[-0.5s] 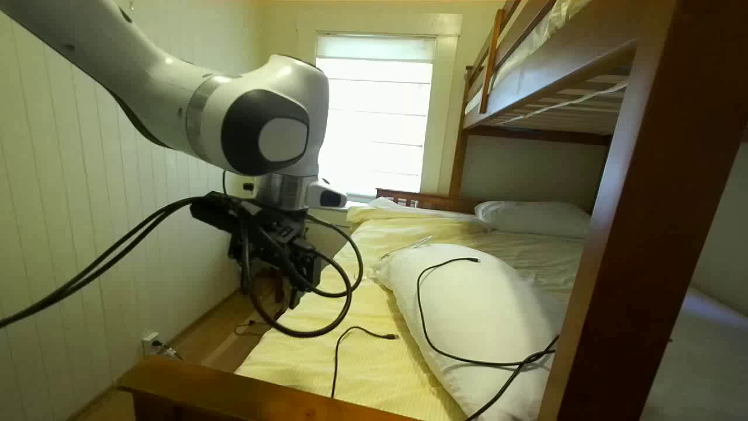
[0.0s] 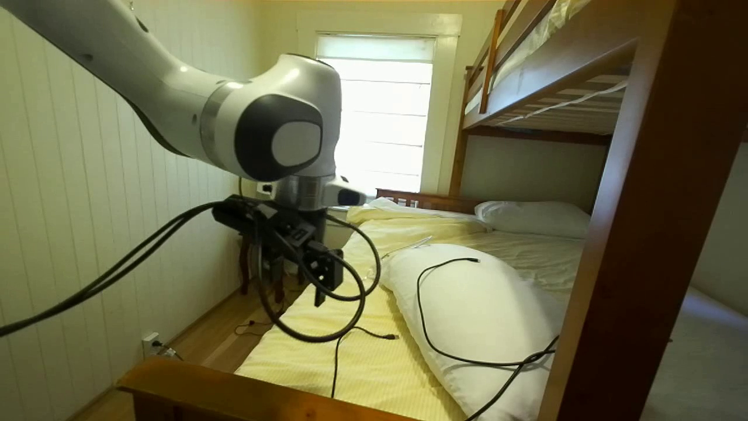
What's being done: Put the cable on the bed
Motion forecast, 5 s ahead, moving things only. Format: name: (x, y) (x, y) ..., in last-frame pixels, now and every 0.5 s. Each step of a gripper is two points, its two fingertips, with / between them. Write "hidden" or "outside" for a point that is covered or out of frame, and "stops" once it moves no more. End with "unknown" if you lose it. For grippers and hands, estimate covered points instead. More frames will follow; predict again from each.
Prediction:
black cable: (470, 353) (470, 353) (470, 353) (470, 353) (470, 353) (470, 353) (472, 354) (466, 344) (414, 331) (362, 331) (321, 345)
gripper: (321, 303)/(280, 282) (411, 313)/(374, 287) (431, 320)/(395, 292) (470, 338)/(444, 301) (513, 370)/(497, 326) (526, 384)/(512, 345) (524, 384)/(518, 368) (505, 336)/(502, 332) (435, 316)/(432, 314) (369, 325)/(365, 323) (322, 346)/(318, 344)

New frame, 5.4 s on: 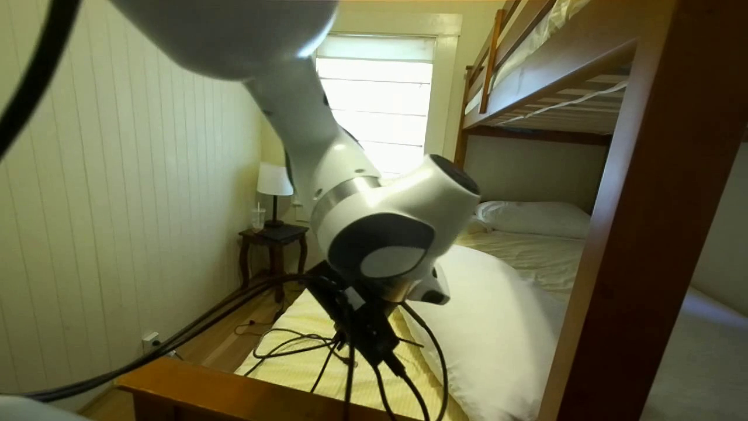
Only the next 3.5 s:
black cable: (318, 350) (307, 338) (304, 343) (304, 351) (311, 359) (318, 364) (327, 363) (336, 363)
gripper: (341, 347)/(337, 343) (328, 318)/(326, 313) (331, 326)/(329, 321) (337, 347)/(336, 342) (364, 366)/(362, 362) (378, 378)/(376, 374) (388, 358)/(372, 338) (403, 295)/(367, 274)

